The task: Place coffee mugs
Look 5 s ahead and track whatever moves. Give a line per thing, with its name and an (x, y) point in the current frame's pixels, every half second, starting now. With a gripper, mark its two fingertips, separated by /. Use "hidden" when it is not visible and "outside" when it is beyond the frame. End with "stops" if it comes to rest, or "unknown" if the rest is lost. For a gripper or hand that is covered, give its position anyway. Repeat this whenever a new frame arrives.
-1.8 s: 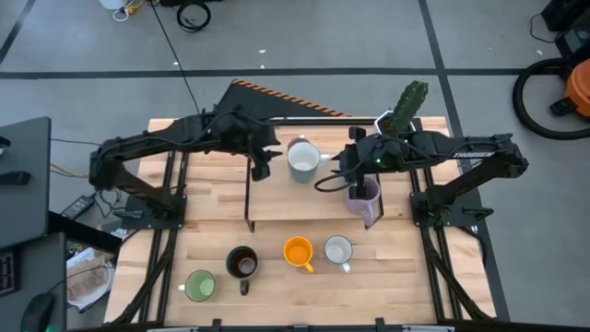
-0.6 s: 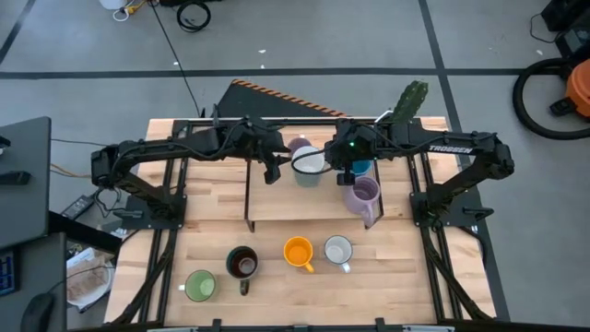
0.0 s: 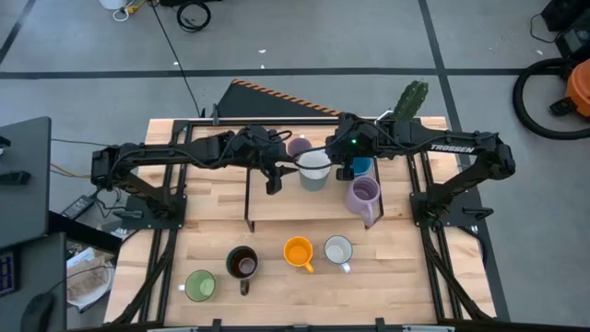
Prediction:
large gray mug with white interior: (314, 171) (315, 171) (315, 171) (317, 170) (322, 168) (324, 166) stops
robot's left gripper: (297, 162)/(298, 170) (292, 173)/(292, 181) (297, 176)/(300, 191) (305, 173)/(308, 188) (306, 165)/(310, 181) (307, 167)/(310, 183) (308, 168)/(312, 184) stops
robot's right gripper: (325, 151)/(326, 143) (331, 151)/(332, 142) (333, 158)/(333, 149) (333, 159)/(333, 150) (333, 157)/(334, 148) (334, 152)/(335, 143) (339, 156)/(340, 146) (350, 141)/(351, 133) (345, 146)/(346, 139) (341, 149)/(342, 142) (335, 144)/(336, 136)

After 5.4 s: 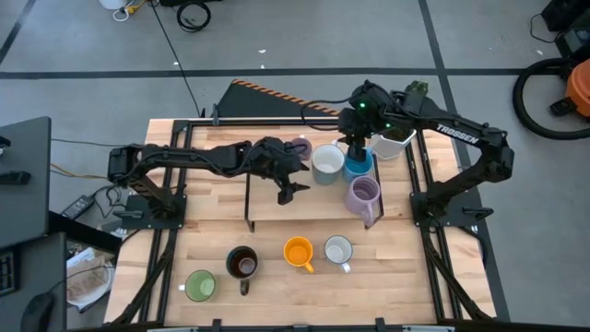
dusty purple mug: (300, 150) (300, 150) (300, 150) (300, 150) (300, 150) (300, 150) (300, 150) (299, 150) (298, 150) (298, 147) (298, 137)
robot's left gripper: (309, 170)/(310, 187) (293, 173)/(293, 189) (280, 203)/(277, 221) (282, 157)/(286, 173) (286, 130)/(291, 138) (299, 125)/(304, 131) (283, 130)/(292, 137) (283, 138)/(291, 145) (286, 141)/(293, 148) (291, 144)/(292, 146) (291, 144)/(291, 144)
robot's right gripper: (338, 141)/(339, 133) (350, 137)/(351, 129) (354, 137)/(356, 129) (352, 143)/(353, 135) (357, 139)/(359, 130) (372, 140)/(374, 132) (375, 143)/(376, 135) (372, 141)/(374, 133) stops

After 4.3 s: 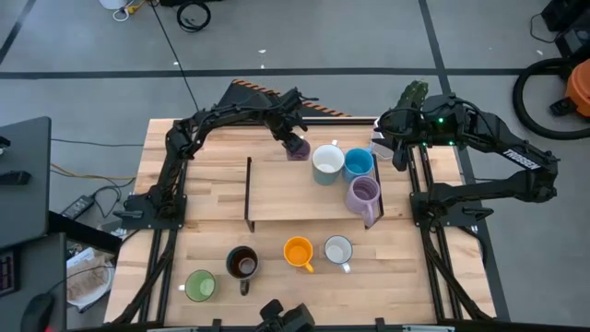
dusty purple mug: (298, 150) (298, 141) (298, 132) (290, 130) (283, 136) (286, 150) (292, 163) (294, 166) (295, 166) (296, 166) (297, 171)
robot's left gripper: (290, 143)/(293, 147) (291, 145)/(291, 145) (293, 130)/(293, 130) (285, 117)/(285, 117) (277, 124)/(277, 125) (281, 140)/(281, 140) (285, 151)/(285, 151) (287, 154)/(287, 155) (287, 153)/(288, 153) (287, 155)/(291, 157) (288, 161)/(292, 164)

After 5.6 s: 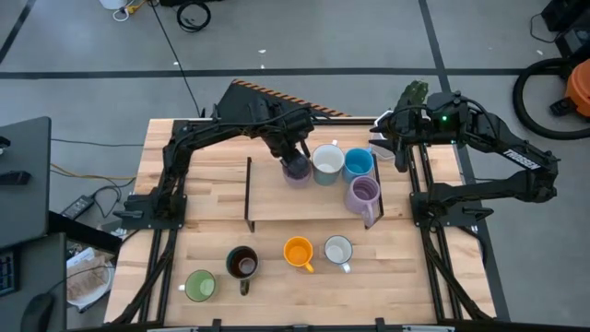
robot's left gripper: (290, 157)/(293, 161) (299, 153)/(301, 158) (300, 154)/(301, 157) (299, 153)/(300, 155) (298, 151)/(299, 152) (297, 148)/(298, 149) (297, 147)/(298, 149) (298, 152)/(298, 154) (298, 153)/(298, 153) (297, 150)/(297, 150) (297, 147)/(297, 148)

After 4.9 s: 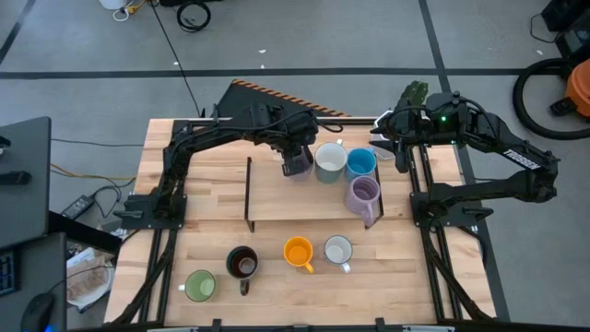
robot's left gripper: (297, 147)/(297, 148) (298, 145)/(299, 148) (298, 144)/(300, 150) (296, 136)/(298, 147) (294, 162)/(293, 174) (296, 187)/(293, 199) (299, 195)/(296, 206) (283, 189)/(281, 201) (267, 181)/(266, 193) (256, 186)/(256, 198) (254, 201)/(253, 213)
robot's right gripper: (368, 142)/(369, 133) (368, 142)/(369, 133) (368, 142)/(369, 133) (368, 142)/(369, 133) (370, 151)/(370, 142) (354, 194)/(352, 185) (352, 235)/(348, 226) (342, 249)/(339, 240) (330, 258)/(330, 249) (332, 261)/(334, 250) (326, 262)/(330, 250)

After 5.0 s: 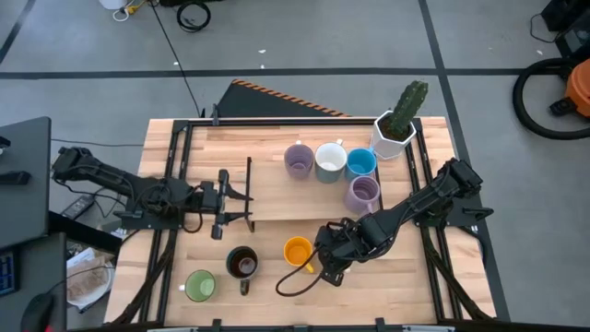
small white mug: (338, 251) (338, 251) (338, 251) (338, 251) (338, 251) (337, 253) (333, 252) (326, 233) (318, 212) (313, 201) (311, 197)
robot's left gripper: (254, 201)/(253, 213) (251, 201)/(251, 213) (250, 194)/(251, 206) (250, 195)/(251, 207) (250, 195)/(251, 207) (250, 195)/(251, 207) (250, 195)/(251, 207) (250, 195)/(251, 207) (250, 196)/(251, 207) (252, 196)/(252, 207) (265, 197)/(265, 208)
robot's right gripper: (326, 262)/(330, 250) (313, 262)/(317, 250) (319, 267)/(323, 256) (330, 270)/(333, 259) (333, 266)/(335, 260) (336, 269)/(336, 268) (324, 268)/(325, 268) (324, 242)/(324, 241) (316, 217)/(316, 216) (313, 204)/(313, 203) (312, 201)/(312, 201)

